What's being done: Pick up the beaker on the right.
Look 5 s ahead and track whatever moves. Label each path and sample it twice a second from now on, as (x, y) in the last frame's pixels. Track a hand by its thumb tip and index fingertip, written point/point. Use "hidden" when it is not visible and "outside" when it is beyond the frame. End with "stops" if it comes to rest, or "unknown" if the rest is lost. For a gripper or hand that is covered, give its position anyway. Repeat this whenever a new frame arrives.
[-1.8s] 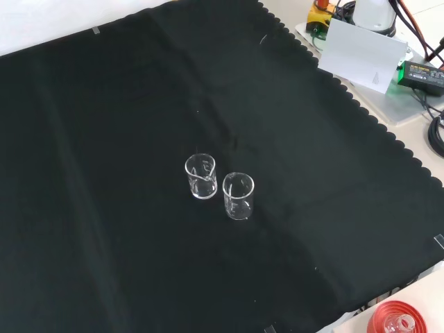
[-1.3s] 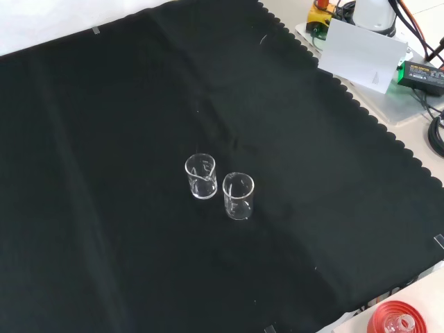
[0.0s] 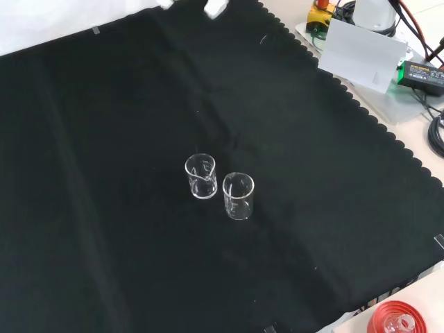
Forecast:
white five-fingered robot hand: (211, 15)/(166, 7) (204, 49)/(158, 43) (199, 66)/(150, 61) (197, 98)/(148, 99) (196, 120)/(147, 126) (204, 130)/(154, 142) (211, 135)/(162, 152) (215, 141)/(166, 159) (219, 147)/(170, 165) (223, 154)/(175, 172) (224, 158)/(177, 176)

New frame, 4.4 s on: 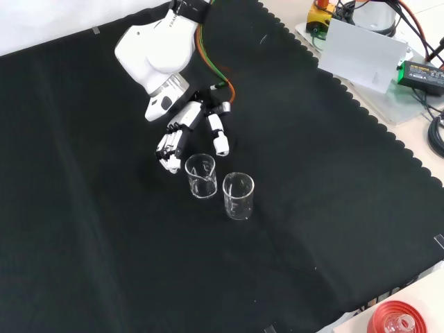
white five-fingered robot hand: (223, 153)/(174, 171) (224, 158)/(176, 175) (223, 161)/(177, 179) (222, 163)/(178, 181) (223, 166)/(179, 184) (223, 168)/(180, 187) (223, 168)/(181, 187) (225, 171)/(184, 191) (226, 172)/(185, 192) (223, 174)/(187, 190) (224, 174)/(191, 188)

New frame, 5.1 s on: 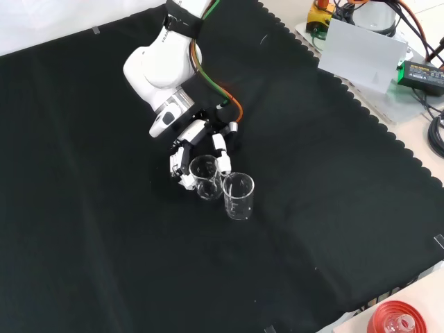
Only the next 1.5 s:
clear glass beaker: (206, 177) (201, 169) (198, 158) (196, 151)
white five-fingered robot hand: (225, 173)/(191, 188) (221, 165)/(186, 179) (218, 155)/(182, 167) (216, 149)/(180, 160)

